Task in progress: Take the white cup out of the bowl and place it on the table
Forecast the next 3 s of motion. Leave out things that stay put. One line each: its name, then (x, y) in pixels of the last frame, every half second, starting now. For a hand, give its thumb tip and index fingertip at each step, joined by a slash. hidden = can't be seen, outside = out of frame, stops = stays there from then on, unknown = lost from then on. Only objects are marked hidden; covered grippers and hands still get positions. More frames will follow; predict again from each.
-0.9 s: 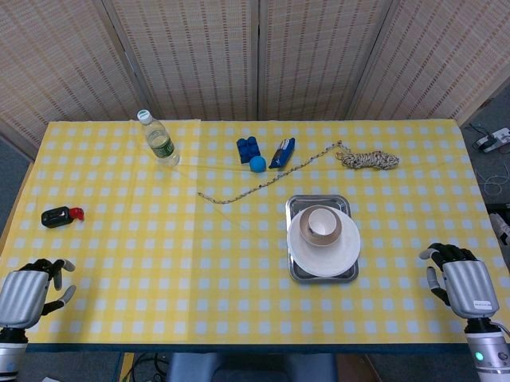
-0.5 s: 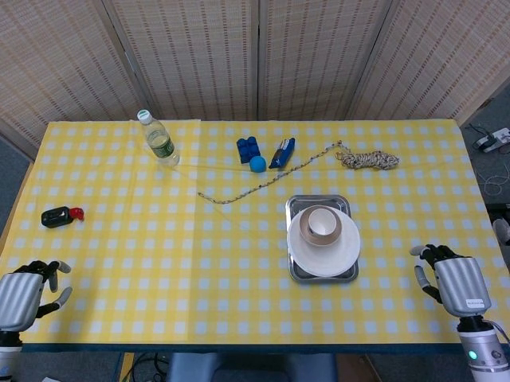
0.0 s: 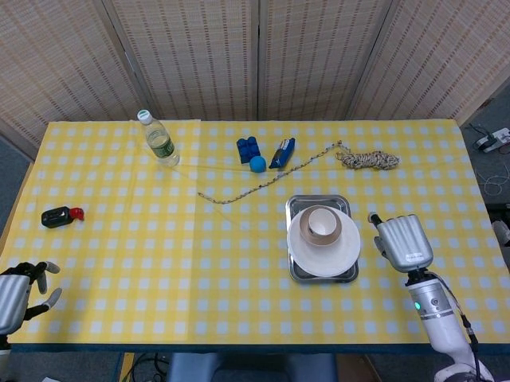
white paper cup: (321, 222) (321, 222) (319, 221) (289, 243) (265, 262) (258, 263) (258, 263)
right robot hand: (376, 237)/(370, 219) (324, 234)/(324, 219) (312, 233)/(314, 220) (290, 257)/(288, 244) (267, 275)/(259, 259) (278, 270)/(260, 246) (347, 256)/(340, 236)

